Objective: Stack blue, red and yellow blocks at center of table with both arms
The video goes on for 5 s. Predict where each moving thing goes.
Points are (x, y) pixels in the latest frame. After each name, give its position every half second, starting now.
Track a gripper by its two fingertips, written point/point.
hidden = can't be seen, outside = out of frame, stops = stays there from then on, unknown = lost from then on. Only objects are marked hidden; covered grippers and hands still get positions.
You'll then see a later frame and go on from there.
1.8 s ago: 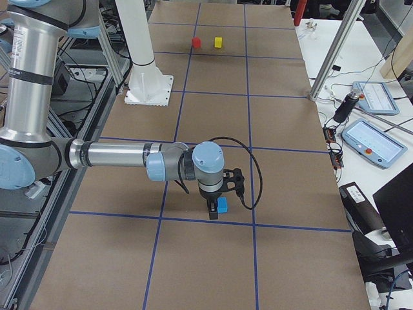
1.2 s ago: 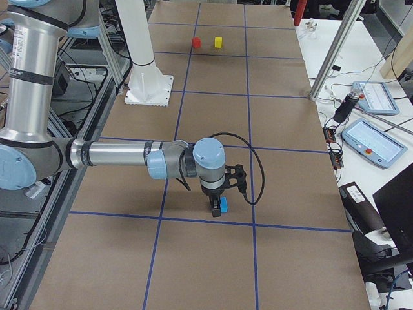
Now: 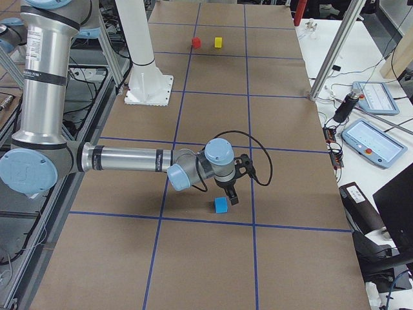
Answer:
blue block: (221, 205) (221, 205) (221, 205) (221, 205) (226, 195) (235, 166) (246, 125) (241, 99) (233, 91) (229, 91) (227, 91)
robot's right gripper: (225, 182)/(233, 201) (222, 191)/(226, 210) (221, 197)/(224, 215) (219, 197)/(222, 214) (221, 195)/(224, 205) (239, 166)/(243, 176) (249, 121)/(250, 130) (239, 92)/(238, 98) (229, 89)/(229, 95) (226, 89)/(226, 95) (240, 79)/(239, 90)

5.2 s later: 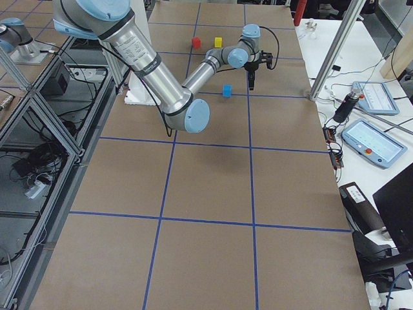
robot's left gripper: outside outside (225, 15)/(223, 19) (219, 29)/(216, 34) (208, 36)/(203, 41) (206, 35)/(197, 40) (201, 39)/(191, 43) stops
robot's right gripper: (251, 79)/(251, 91) (271, 99)/(275, 113) (268, 133)/(277, 151) (258, 157)/(269, 176) (257, 160)/(267, 180) (256, 161)/(267, 181) stops

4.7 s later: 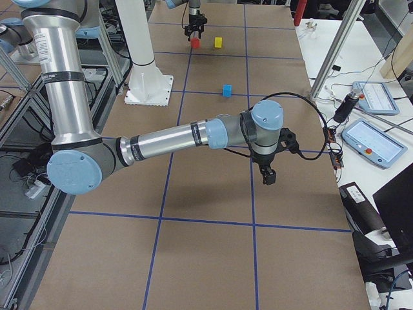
red block: (195, 43) (195, 43) (196, 43) (199, 44) (202, 45) (212, 56) (222, 68) (226, 75) (228, 82) stops
robot's left gripper: (199, 40)/(189, 43) (200, 41)/(191, 44) (201, 42)/(192, 45) (200, 44)/(194, 46) (204, 46)/(200, 48) (216, 53)/(213, 57) (226, 68)/(224, 72) (233, 79)/(232, 84) (232, 81)/(231, 86) stops
robot's right gripper: (256, 162)/(266, 182) (255, 163)/(265, 183) (254, 165)/(264, 185) (253, 166)/(263, 186) (247, 175)/(256, 196) (231, 193)/(236, 215) (228, 199)/(232, 222) stops

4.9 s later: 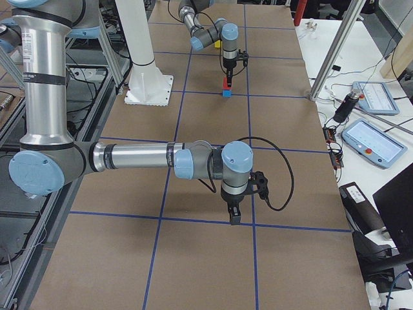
robot's left gripper: (230, 82)/(229, 88) (231, 82)/(231, 87) (231, 82)/(230, 88) (231, 81)/(230, 88) (230, 82)/(230, 87) (230, 82)/(230, 87) (230, 81)/(229, 86) (229, 81)/(228, 86) (227, 82)/(226, 87) (227, 78)/(225, 86) (230, 62)/(225, 70)

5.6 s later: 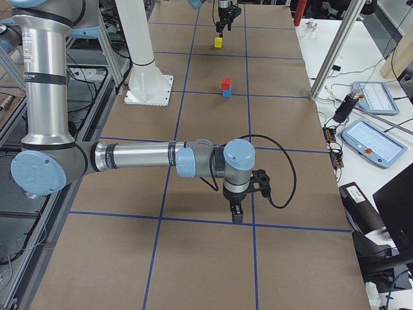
yellow block: (218, 43) (218, 43) (218, 43) (218, 43) (218, 43) (218, 43) (218, 43) (224, 46) (230, 51) (228, 65) (228, 69)
robot's left gripper: (228, 33)/(221, 39) (222, 29)/(218, 35) (221, 32)/(220, 39) (219, 36)/(218, 43) (219, 38)/(217, 45) (219, 40)/(217, 47) (218, 43)/(216, 47) (222, 43)/(221, 48) (229, 51)/(227, 56) (227, 65)/(226, 70) (226, 72)/(225, 77)

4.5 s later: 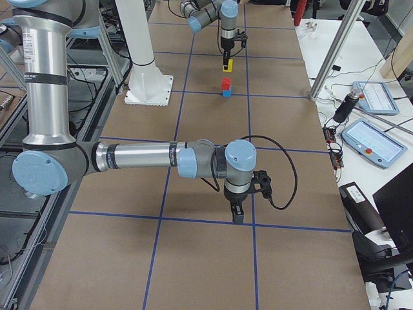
yellow block: (228, 65) (228, 69) (228, 73) (228, 76) stops
robot's left gripper: (227, 66)/(226, 71) (226, 72)/(225, 77) (228, 75)/(227, 81) (227, 76)/(226, 81) (226, 76)/(224, 82) (225, 77)/(223, 82) (225, 74)/(223, 82) (226, 60)/(222, 69) (232, 29)/(227, 36) (234, 3)/(229, 9) outside/(222, 2)

